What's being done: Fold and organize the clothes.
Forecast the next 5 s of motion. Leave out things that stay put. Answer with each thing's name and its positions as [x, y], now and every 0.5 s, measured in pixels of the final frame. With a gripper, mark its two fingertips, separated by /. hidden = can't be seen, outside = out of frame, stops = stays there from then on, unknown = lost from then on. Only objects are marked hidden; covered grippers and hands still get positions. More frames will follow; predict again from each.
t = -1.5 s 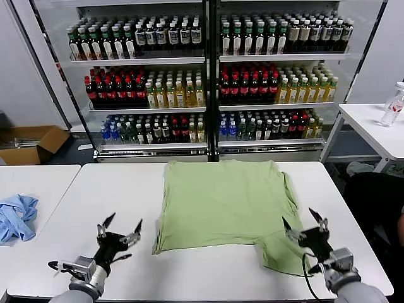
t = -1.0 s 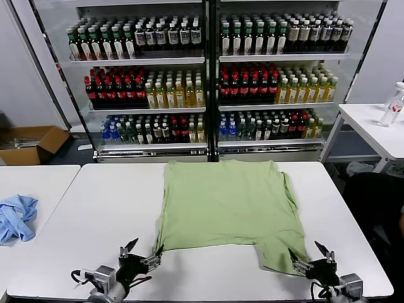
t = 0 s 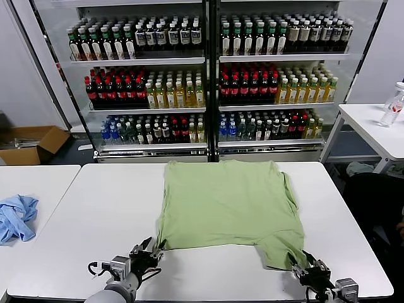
light green shirt: [230, 209] [226, 212] [222, 216] [219, 212] [215, 208] [213, 204] [213, 204] [213, 204] [213, 204] [213, 205] [205, 219]
robot's left gripper: [149, 240]/[164, 243] [160, 241]/[162, 242] [143, 245]/[145, 245] [129, 250]/[130, 251] [135, 226]/[136, 226] [140, 213]/[141, 214] [126, 209]/[137, 212] [129, 228]/[152, 233] [135, 229]/[150, 231] [141, 230]/[144, 230] [125, 241]/[126, 241]
robot's right gripper: [304, 254]/[292, 256] [296, 251]/[295, 252] [293, 260]/[291, 260] [292, 249]/[290, 250] [284, 221]/[282, 221] [279, 214]/[277, 214] [290, 217]/[275, 219] [299, 235]/[275, 237] [292, 231]/[278, 232] [287, 232]/[285, 232] [282, 250]/[280, 250]

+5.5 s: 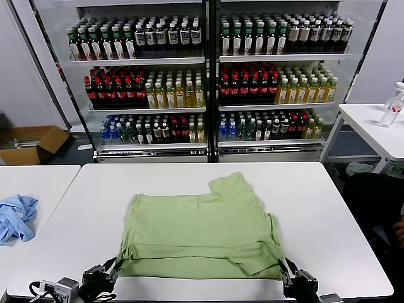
light green shirt: [202, 233] [202, 233] [202, 233] [202, 233] [202, 233] [202, 233] [201, 237] [200, 242] [200, 246] stops
robot's left gripper: [116, 258]/[121, 259] [116, 226]/[136, 232] [126, 197]/[146, 202] [123, 190]/[142, 193] [126, 193]/[143, 196] [133, 196]/[139, 197] [132, 195]/[133, 195] [128, 207]/[129, 208] [124, 222]/[125, 223] [121, 231]/[126, 233] [112, 229]/[131, 231]
robot's right gripper: [290, 257]/[281, 258] [293, 217]/[270, 220] [270, 174]/[248, 176] [257, 169]/[237, 170] [249, 172]/[234, 173] [241, 175]/[238, 175] [246, 167]/[245, 167] [257, 183]/[255, 184] [271, 205]/[269, 205] [276, 231]/[271, 232] [285, 235]/[264, 238]

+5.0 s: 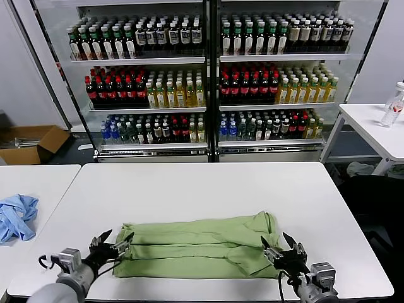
light green shirt: [199, 248] [199, 248] [188, 247] [169, 246] [164, 245] [179, 246] [183, 247] [183, 247] [182, 247] [164, 244] [104, 227]
robot's left gripper: [112, 229]/[131, 231] [117, 243]/[134, 242] [128, 245]/[131, 245] [82, 225]/[84, 225] [127, 222]/[129, 222] [181, 225]/[182, 225] [181, 219]/[195, 222] [134, 236]/[157, 238] [146, 237]/[158, 237] [139, 236]/[141, 236] [60, 196]/[62, 195]
robot's right gripper: [285, 235]/[264, 238] [285, 239]/[259, 243] [284, 241]/[257, 244] [286, 238]/[259, 241] [285, 237]/[259, 240] [285, 238]/[259, 242] [288, 239]/[261, 242] [289, 239]/[262, 242] [287, 238]/[261, 241] [289, 236]/[262, 240] [286, 234]/[260, 238]

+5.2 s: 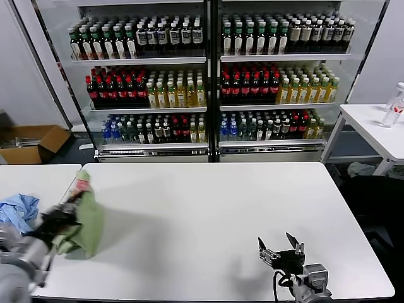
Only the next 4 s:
light green shirt: [80, 220] [143, 223] [162, 225] [162, 225] [160, 225] [177, 223] [192, 223] [198, 224] [203, 225]
robot's left gripper: [73, 192]/[75, 192] [168, 212]/[169, 212] [179, 184]/[194, 183] [115, 182]/[141, 184] [97, 180]/[125, 184] [92, 181]/[120, 185] [99, 177]/[127, 183] [103, 173]/[131, 180] [106, 165]/[134, 175]
robot's right gripper: [288, 235]/[262, 238] [290, 235]/[263, 238] [283, 219]/[257, 222] [222, 211]/[200, 214] [196, 219]/[187, 220] [204, 210]/[202, 210] [239, 203]/[232, 205] [270, 193]/[247, 198] [294, 180]/[267, 185]

